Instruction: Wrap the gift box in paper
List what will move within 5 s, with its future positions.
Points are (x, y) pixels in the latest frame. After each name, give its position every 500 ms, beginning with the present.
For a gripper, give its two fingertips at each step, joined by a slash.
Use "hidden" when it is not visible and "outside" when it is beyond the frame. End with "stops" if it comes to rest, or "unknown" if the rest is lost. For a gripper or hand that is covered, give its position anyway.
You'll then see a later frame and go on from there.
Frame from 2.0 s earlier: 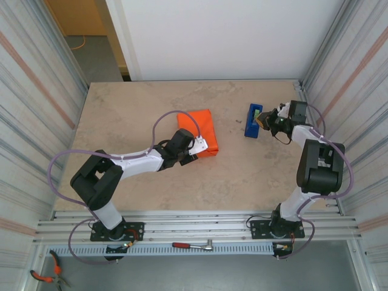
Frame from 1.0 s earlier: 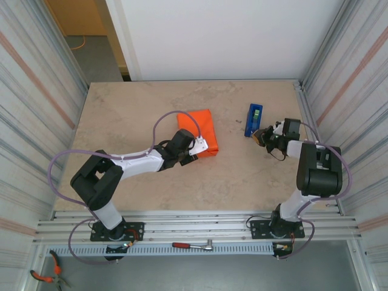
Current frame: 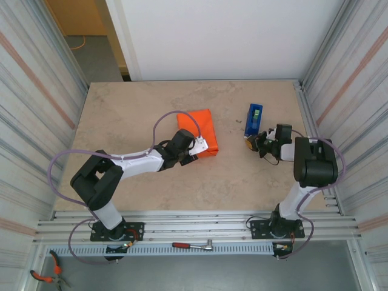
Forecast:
robot's right gripper: (245, 140)/(246, 140) (224, 147)/(224, 147) (208, 159)/(208, 159) (204, 156)/(204, 156) (202, 153)/(202, 154) stops

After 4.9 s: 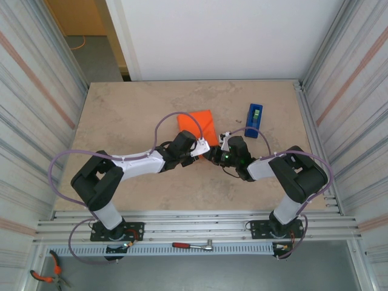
robot's right gripper: (201, 151)/(203, 152) (201, 151)/(203, 152) (202, 150)/(204, 152) (202, 150)/(204, 152) (202, 150)/(204, 152) (202, 150)/(205, 152) (202, 150)/(206, 152) (203, 150)/(206, 152) (203, 150)/(206, 152) (208, 151)/(212, 154) (210, 155)/(210, 155)

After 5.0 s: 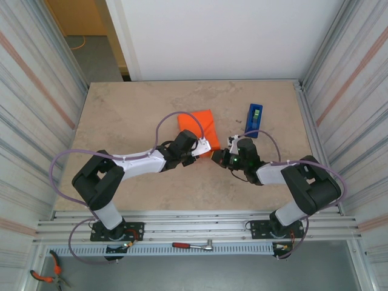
robot's left gripper: (193, 145)/(196, 152) (193, 145)/(196, 152) (193, 145)/(196, 152) (193, 145)/(196, 152) (193, 145)/(196, 152) (193, 145)/(196, 152) (192, 144)/(196, 152) (187, 141)/(192, 150) (175, 128)/(184, 138) (161, 122)/(176, 131) (159, 123)/(175, 131)
robot's right gripper: (210, 155)/(210, 155) (204, 158)/(204, 158) (204, 156)/(204, 156) (203, 154)/(204, 154) (204, 153)/(204, 154) (202, 151)/(202, 151) (202, 150)/(202, 150) (201, 148)/(201, 148) (202, 148)/(202, 148) (200, 151)/(200, 151) (195, 151)/(196, 151)

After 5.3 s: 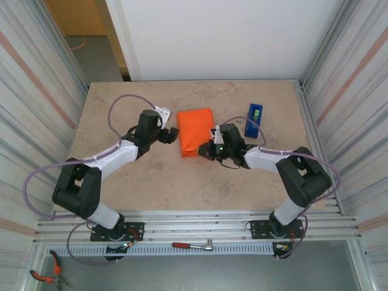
gift box in orange wrapping paper: (197, 132) (197, 132) (197, 132) (198, 133) (198, 133) (197, 129) (196, 124) (195, 119) (194, 125) stops
robot's left gripper: (157, 121)/(174, 129) (157, 109)/(172, 108) (170, 118)/(182, 112) (177, 121)/(185, 116) (182, 119)/(183, 117) (184, 117)/(184, 116) (184, 100)/(184, 100) (181, 105)/(181, 105) (179, 118)/(179, 118) (178, 118)/(180, 119) (175, 115)/(180, 118)
robot's right gripper: (197, 151)/(197, 152) (204, 162)/(204, 162) (215, 155)/(215, 155) (219, 151)/(227, 156) (221, 151)/(232, 157) (215, 155)/(223, 160) (216, 152)/(224, 157) (218, 149)/(226, 154) (218, 138)/(228, 144) (210, 110)/(224, 116) (205, 100)/(219, 106)

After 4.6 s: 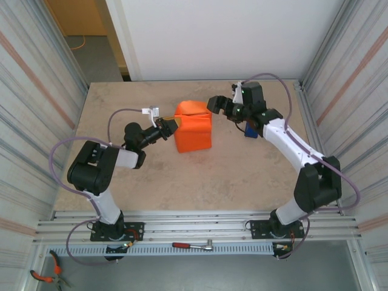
gift box in orange wrapping paper: (193, 126) (193, 126) (192, 126) (193, 127) (199, 129) (204, 132) stops
robot's left gripper: (178, 118)/(180, 119) (172, 112)/(178, 115) (164, 91)/(174, 90) (168, 111)/(180, 111) (182, 114)/(182, 114) (181, 115)/(189, 116) (161, 106)/(179, 109) (171, 132)/(188, 137) (180, 126)/(197, 132) (185, 124)/(202, 131) (184, 120)/(200, 125)
robot's right gripper: (209, 105)/(223, 111) (204, 101)/(218, 106) (201, 102)/(216, 105) (206, 110)/(218, 111) (215, 115)/(216, 115) (221, 125)/(227, 126) (224, 115)/(243, 122) (216, 140)/(235, 143) (213, 135)/(232, 138) (213, 134)/(232, 137) (212, 130)/(230, 133)

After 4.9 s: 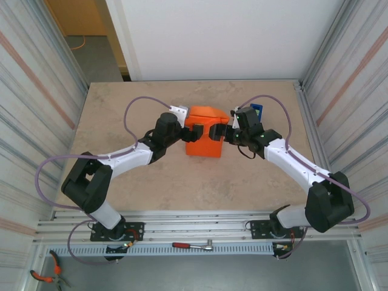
robot's left gripper: (184, 120)/(201, 125) (185, 120)/(200, 126) (176, 111)/(195, 117) (179, 118)/(198, 124) (180, 118)/(198, 123) (180, 119)/(198, 124) (180, 120)/(197, 125) (169, 117)/(188, 120) (173, 121)/(190, 125) (182, 118)/(192, 121) (185, 110)/(192, 112)
robot's right gripper: (212, 132)/(231, 135) (210, 126)/(228, 129) (209, 127)/(226, 130) (209, 128)/(226, 131) (209, 128)/(226, 132) (215, 124)/(233, 128) (215, 127)/(225, 129) (215, 127)/(222, 128) stops

